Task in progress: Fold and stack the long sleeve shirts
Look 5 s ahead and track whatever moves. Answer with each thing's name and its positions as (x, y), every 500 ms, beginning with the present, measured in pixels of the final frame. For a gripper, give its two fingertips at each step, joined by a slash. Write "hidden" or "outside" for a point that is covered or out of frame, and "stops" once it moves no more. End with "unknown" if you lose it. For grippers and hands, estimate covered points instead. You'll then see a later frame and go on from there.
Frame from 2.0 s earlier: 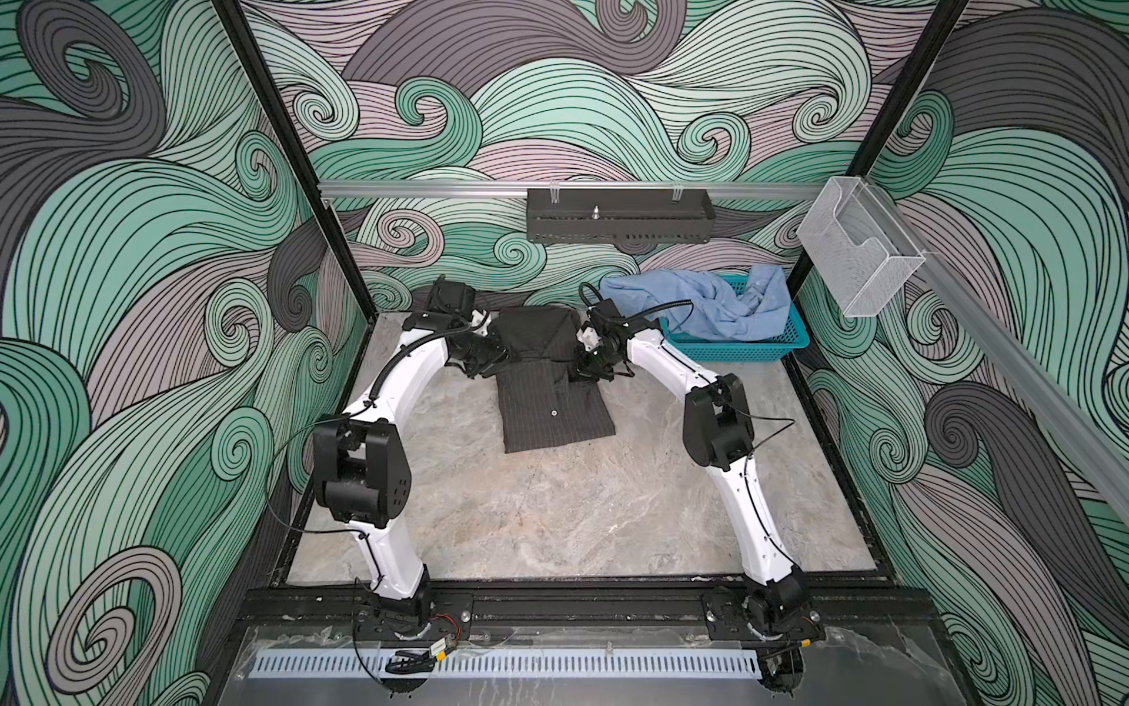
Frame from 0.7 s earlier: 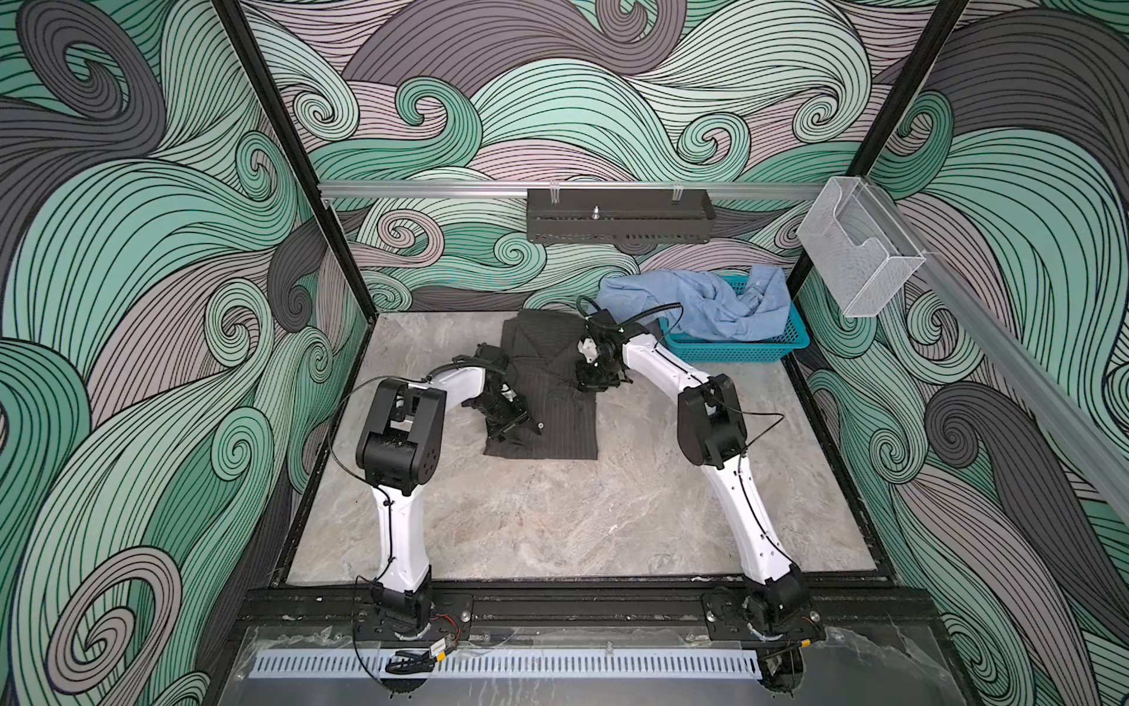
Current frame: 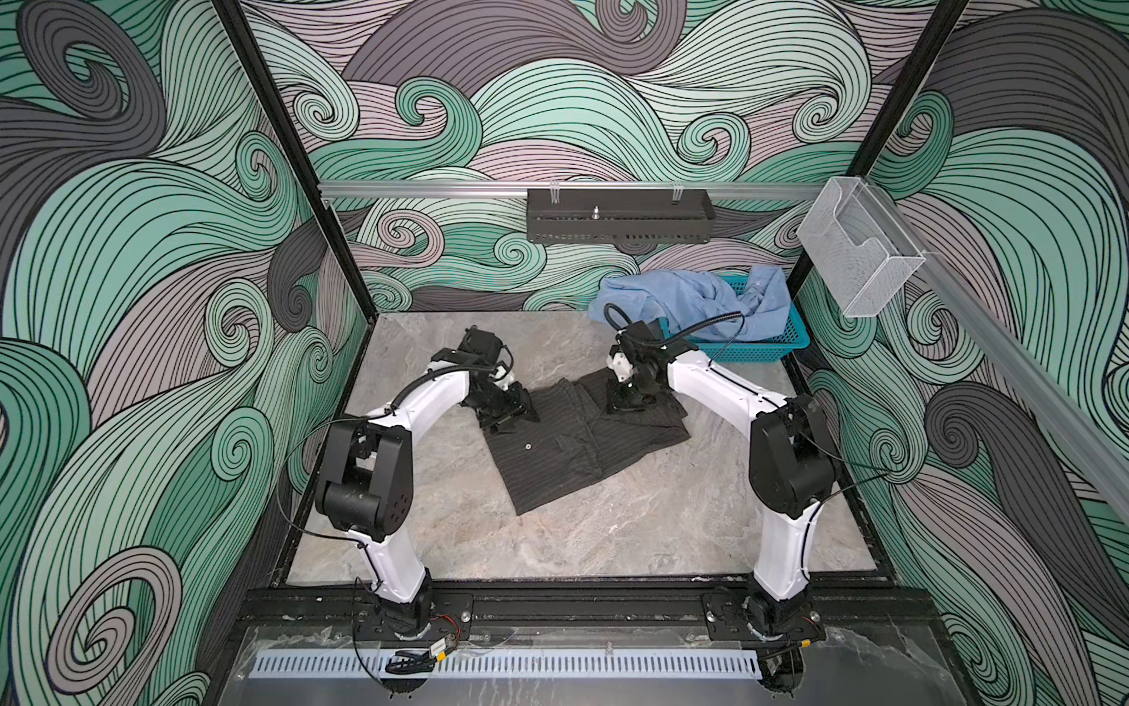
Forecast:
dark pinstriped shirt: (579, 432) (584, 439) (589, 452) (589, 452) (589, 452) (588, 453) (587, 454) (587, 454) (587, 454) (578, 452) (568, 453)
left gripper: (512, 431)/(536, 418) (513, 472)/(537, 459) (497, 461)/(523, 449) (497, 487)/(518, 479) (496, 492)/(515, 487) (496, 490)/(515, 483) (486, 476)/(507, 465) (475, 459)/(497, 443) (482, 457)/(502, 446) (483, 452)/(495, 445) (502, 436)/(511, 431)
right gripper: (609, 409)/(626, 413) (623, 436)/(642, 437) (599, 452)/(619, 456) (550, 453)/(565, 463) (538, 455)/(553, 467) (580, 427)/(597, 435) (584, 431)/(601, 438) (575, 445)/(591, 452) (575, 446)/(591, 453) (567, 448)/(583, 456) (550, 449)/(566, 459)

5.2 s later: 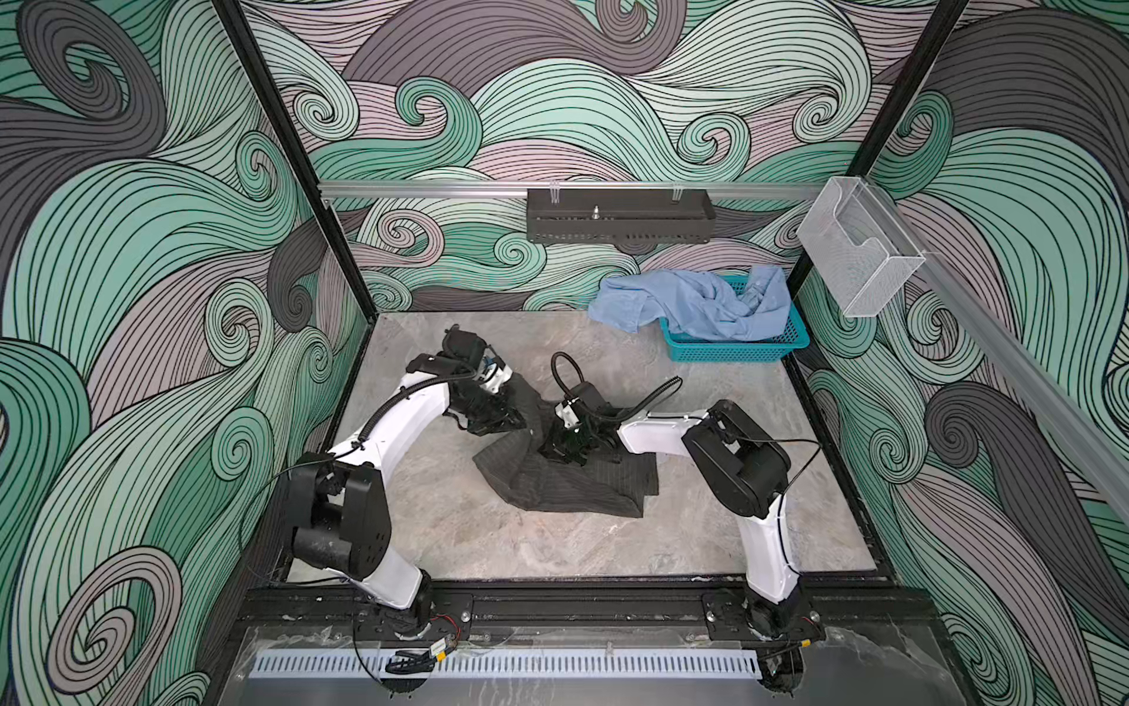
dark pinstriped shirt: (564, 454) (579, 459) (579, 459) (581, 458) (593, 452) (597, 453) (601, 454) stops
left gripper: (515, 427)/(524, 422) (537, 451)/(546, 446) (542, 456)/(551, 451) (551, 449)/(559, 444) (587, 427)/(596, 422) (600, 432)/(610, 428) (613, 438)/(623, 434) (626, 443)/(637, 439) (624, 422)/(640, 415) (617, 410)/(637, 400) (591, 423)/(614, 413)
right gripper: (542, 450)/(558, 461) (564, 451)/(580, 463) (606, 433)/(624, 448) (643, 455)/(656, 467) (640, 455)/(653, 466) (643, 458)/(656, 468) (646, 460)/(659, 469) (649, 462)/(661, 471) (646, 444)/(661, 454) (642, 436)/(658, 447) (636, 468)/(652, 477)

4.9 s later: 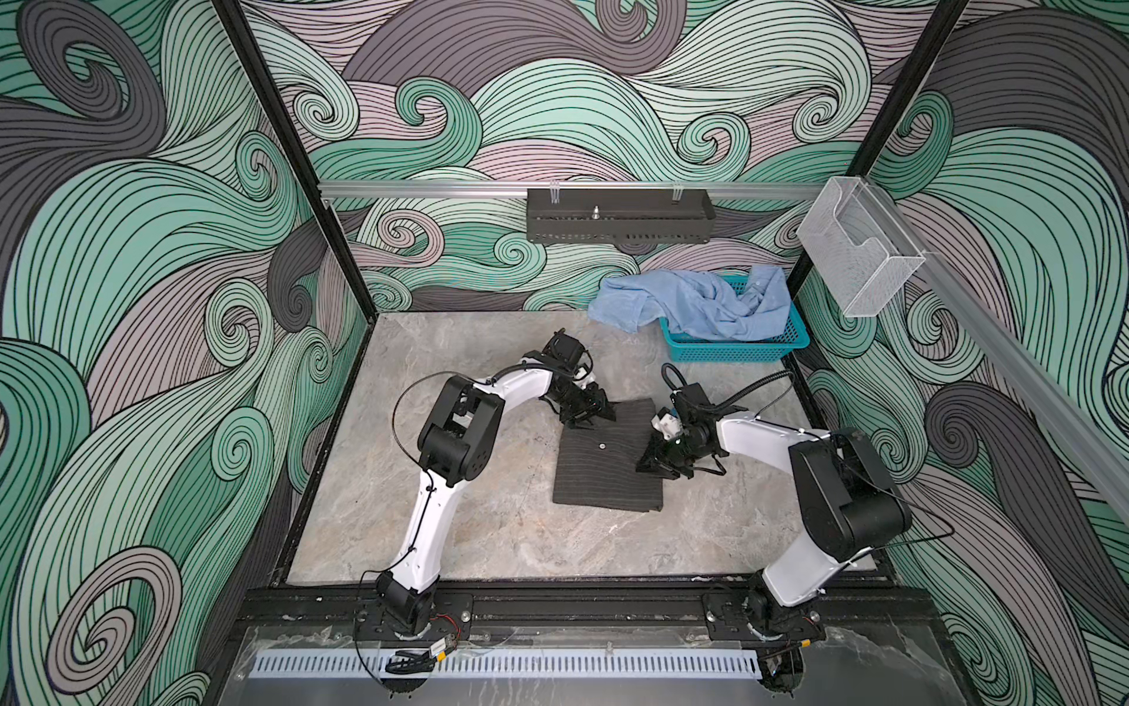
dark pinstriped shirt: (607, 455) (607, 455) (591, 447) (544, 433) (534, 431) (534, 431) (534, 431) (533, 427) (531, 422) (533, 420) (573, 443)
left gripper: (593, 425)/(616, 417) (586, 411)/(607, 401) (556, 424)/(573, 415) (503, 421)/(523, 406) (512, 395)/(522, 373) (561, 469)/(579, 455) (564, 494)/(580, 489) (564, 473)/(579, 469) (564, 448)/(580, 439) (566, 439)/(579, 432) (598, 448)/(607, 443)
right gripper: (637, 466)/(653, 475) (632, 477)/(649, 487) (630, 485)/(646, 494) (589, 440)/(606, 447) (617, 407)/(636, 428) (635, 424)/(654, 448) (644, 457)/(667, 484) (644, 457)/(669, 484) (646, 455)/(670, 484) (646, 457)/(670, 485) (669, 440)/(688, 470)

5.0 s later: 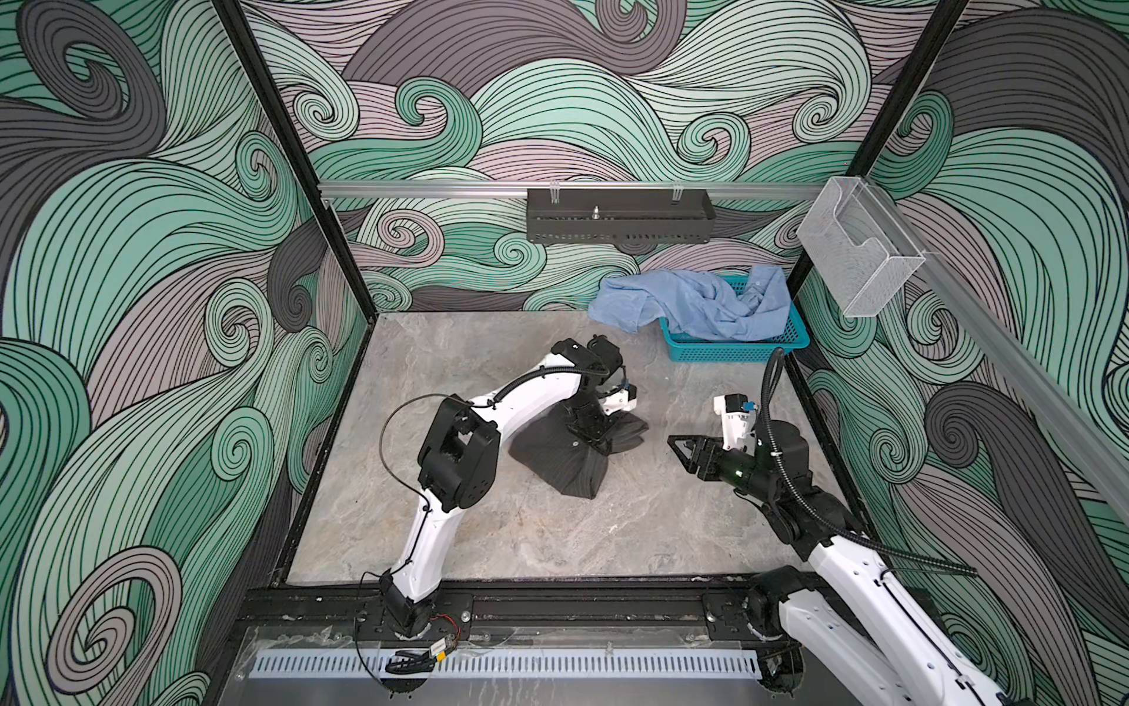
dark pinstriped shirt: (573, 443) (582, 444) (591, 444) (595, 443) (589, 447) (589, 455) (589, 455) (587, 450) (584, 447) (572, 446) (550, 434)
left gripper: (598, 448)/(607, 443) (582, 446)/(591, 441) (566, 445)/(575, 439) (554, 443)/(563, 438) (550, 448)/(559, 443) (536, 424)/(558, 415) (542, 427)/(559, 422) (531, 421)/(543, 415) (520, 423)/(531, 411) (513, 429)/(525, 420) (503, 424)/(518, 414)
right gripper: (669, 439)/(688, 469) (650, 443)/(670, 468) (632, 447)/(651, 466) (605, 445)/(624, 457) (598, 429)/(616, 443) (642, 441)/(654, 455) (639, 434)/(651, 445) (637, 423)/(648, 436) (628, 414)/(639, 430) (612, 415)/(621, 428) (584, 415)/(596, 425)

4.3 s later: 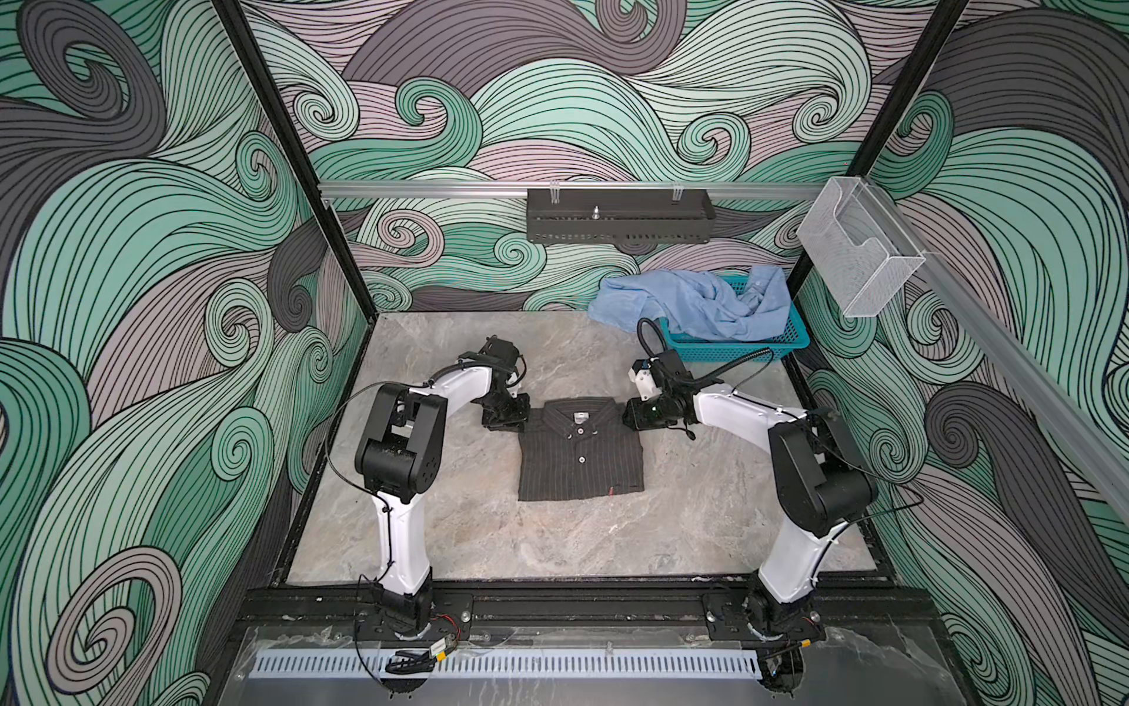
dark pinstriped shirt: (580, 450) (559, 439) (538, 427) (520, 418) (505, 408) (479, 381) (448, 349) stops
left gripper: (517, 431)/(527, 422) (507, 426)/(521, 416) (497, 421)/(514, 410) (494, 409)/(517, 399) (496, 414)/(515, 406) (479, 395)/(494, 388) (445, 358)/(459, 349) (433, 367)/(448, 352) (429, 402)/(447, 390) (429, 425)/(448, 415) (435, 429)/(453, 420)
right gripper: (623, 415)/(632, 429) (595, 415)/(606, 426) (567, 415)/(581, 424) (547, 408)/(563, 418) (583, 409)/(599, 422) (610, 405)/(626, 420) (631, 400)/(643, 419) (662, 405)/(667, 428) (688, 412)/(689, 434) (703, 415)/(701, 436) (701, 410)/(698, 432)

